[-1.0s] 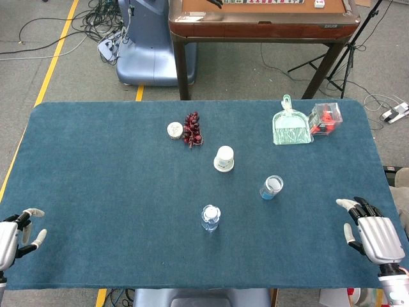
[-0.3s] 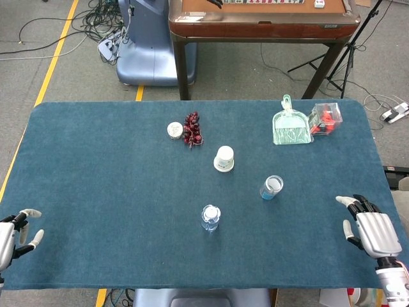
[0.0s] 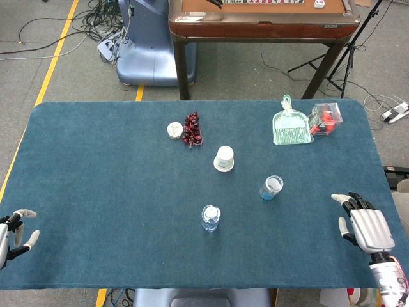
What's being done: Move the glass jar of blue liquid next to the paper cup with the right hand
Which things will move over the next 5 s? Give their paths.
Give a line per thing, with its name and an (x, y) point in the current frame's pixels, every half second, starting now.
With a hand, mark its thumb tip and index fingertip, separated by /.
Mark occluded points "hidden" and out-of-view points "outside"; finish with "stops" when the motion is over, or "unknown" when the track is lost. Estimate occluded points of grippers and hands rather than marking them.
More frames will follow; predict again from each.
glass jar of blue liquid: (271, 187) (271, 187) (271, 187) (270, 187) (264, 186) (256, 183) (251, 181) (242, 179) (229, 180) (224, 183) (224, 183)
left robot hand: (38, 232)/(36, 215) (35, 231)/(33, 214) (33, 230)/(31, 214) (31, 230)/(29, 214) stops
right robot hand: (341, 218)/(332, 196) (316, 209)/(305, 189) (300, 201)/(288, 185) (292, 203)/(282, 188) (283, 203)/(274, 190) (276, 201)/(267, 188) (270, 196)/(261, 184) (261, 194)/(253, 182) (249, 198)/(238, 186) (239, 206)/(226, 194) (243, 206)/(230, 194)

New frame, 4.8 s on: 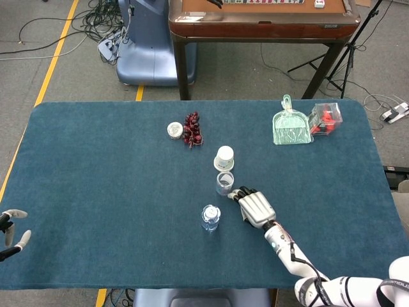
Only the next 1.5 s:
right robot hand: (242, 207)/(228, 196) (245, 203)/(232, 191) (240, 206)/(226, 195) (265, 216)/(251, 193)

